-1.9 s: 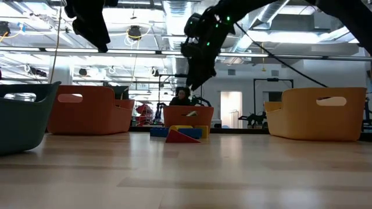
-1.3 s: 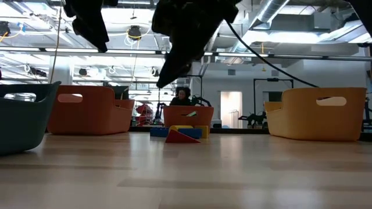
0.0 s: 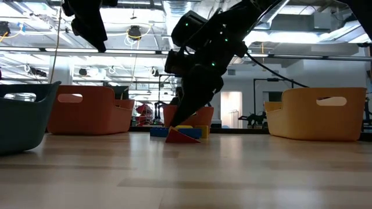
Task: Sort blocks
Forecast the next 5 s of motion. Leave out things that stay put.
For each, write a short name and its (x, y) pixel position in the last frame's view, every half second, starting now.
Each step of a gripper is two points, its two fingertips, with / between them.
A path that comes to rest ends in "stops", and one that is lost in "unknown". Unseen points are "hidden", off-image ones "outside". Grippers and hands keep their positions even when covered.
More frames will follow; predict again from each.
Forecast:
red triangular block: (180, 137) (189, 135) (183, 123) (174, 109) (152, 27) (148, 7) (147, 4) (138, 3) (115, 23) (91, 56) (83, 83)
robot's left gripper: (105, 51)/(106, 41) (105, 51)/(106, 41) (106, 51)/(106, 42) (105, 52)/(105, 42) (127, 43)/(126, 28) (148, 25)/(151, 8) (155, 12)/outside (155, 9)/(156, 0) (124, 33)/(126, 26) (87, 73)/(92, 68) (79, 97)/(84, 94)
robot's right gripper: (174, 123)/(173, 124) (173, 131)/(172, 132) (179, 139)/(179, 139) (169, 125)/(170, 126) (144, 12)/(146, 20) outside outside outside outside/(169, 14) (163, 21)/(167, 35) (161, 21)/(166, 36)

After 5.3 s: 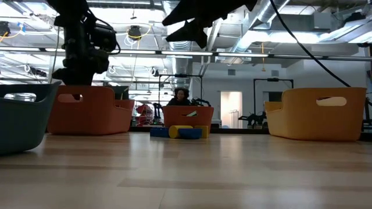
blue rounded block: (189, 134) (189, 134) (189, 134) (189, 134) (189, 134) (193, 135) (194, 136) (194, 136) (194, 136) (189, 126) (181, 108)
robot's left gripper: (76, 99)/(85, 96) (102, 76)/(110, 70) (113, 61)/(120, 54) (113, 58)/(119, 49) (112, 56)/(118, 47) (111, 53)/(117, 45) (112, 53)/(117, 44) (112, 52)/(117, 43) (111, 52)/(117, 43) (111, 52)/(116, 43) (113, 57)/(112, 46)
robot's right gripper: (163, 24)/(168, 39) (194, 77)/(192, 85) (199, 120)/(196, 121) (191, 118)/(188, 117) (194, 137)/(192, 134) (198, 130)/(195, 129) (196, 103)/(190, 103) (207, 126)/(193, 123) (207, 141)/(193, 137) (202, 139)/(197, 138) (191, 116)/(188, 117)

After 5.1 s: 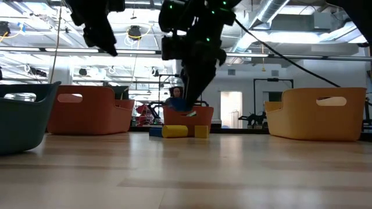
blue rounded block: (179, 105) (159, 73) (139, 41) (133, 33) (133, 33) (76, 21) hidden hidden hidden hidden hidden
robot's left gripper: (115, 56)/(114, 46) (126, 41)/(126, 29) (127, 39)/(125, 23) (138, 38)/(135, 23) (137, 36)/(136, 29) (110, 22)/(106, 9) outside outside outside (61, 37)/(65, 11) (63, 41)/(67, 17)
robot's right gripper: (188, 108)/(186, 109) (146, 46)/(147, 52) (143, 40)/(144, 46) (134, 31)/(137, 38) (139, 36)/(142, 43) (162, 43)/(164, 54) (164, 49)/(168, 60) (162, 46)/(165, 58) (165, 55)/(165, 63) (171, 115)/(166, 113) (168, 119)/(165, 115)

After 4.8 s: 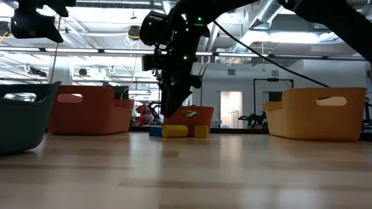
yellow cylinder block: (175, 131) (180, 132) (187, 132) (183, 115) (169, 70) (192, 47) (208, 46) (220, 49) (259, 71) (285, 88) hidden
robot's left gripper: (62, 41)/(67, 17) (63, 40)/(68, 16) (59, 39)/(63, 14) (58, 39)/(62, 14) (60, 40)/(63, 15) (74, 41)/(78, 20) (66, 49)/(71, 31) (66, 49)/(71, 30) (66, 49)/(72, 30) (68, 46)/(74, 27) (63, 46)/(69, 25)
robot's right gripper: (169, 117)/(164, 113) (177, 131)/(171, 127) (180, 136)/(176, 132) (181, 122)/(177, 121) (159, 66)/(159, 69) (180, 37)/(180, 42) (216, 34)/(217, 37) (209, 44)/(211, 47) (246, 65)/(249, 67) (275, 94)/(278, 95) (281, 107)/(288, 109)

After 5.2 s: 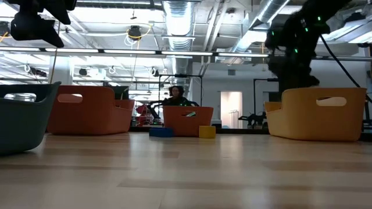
yellow cube block: (207, 132) (207, 132) (207, 132) (207, 132) (204, 132) (202, 129) (214, 107) (226, 85) (259, 83) hidden hidden
robot's left gripper: (63, 46)/(69, 25) (64, 45)/(70, 24) (56, 44)/(60, 20) (51, 43)/(54, 18) (51, 43)/(54, 18) (43, 41)/(45, 14) stops
robot's right gripper: (279, 101)/(289, 106) (239, 72)/(248, 80) (218, 105)/(229, 110) (211, 116)/(226, 121) (192, 110)/(208, 113) (190, 135)/(207, 136) (192, 134)/(201, 135) (216, 92)/(222, 94) (268, 89)/(273, 88) (302, 109)/(309, 108) (296, 109)/(308, 109)

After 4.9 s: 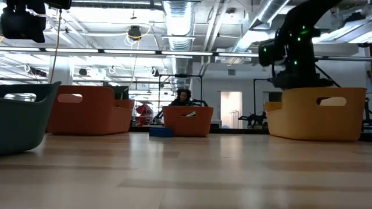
blue rectangular block: (161, 132) (161, 132) (161, 132) (161, 132) (161, 132) (161, 132) (161, 132) (156, 134) (157, 135) (157, 135) (153, 135)
robot's left gripper: (42, 41)/(43, 14) (63, 53)/(67, 33) (102, 67)/(101, 54) (112, 65)/(113, 55) (100, 50)/(104, 35) (98, 49)/(101, 33) (97, 49)/(99, 33) stops
robot's right gripper: (303, 117)/(314, 116) (235, 51)/(245, 59) (199, 40)/(207, 52) (154, 59)/(164, 70) (157, 111)/(168, 115) (155, 109)/(165, 112) (154, 120)/(164, 122) (153, 118)/(162, 120) (152, 104)/(162, 109) (148, 128)/(162, 130) (155, 142)/(167, 140)

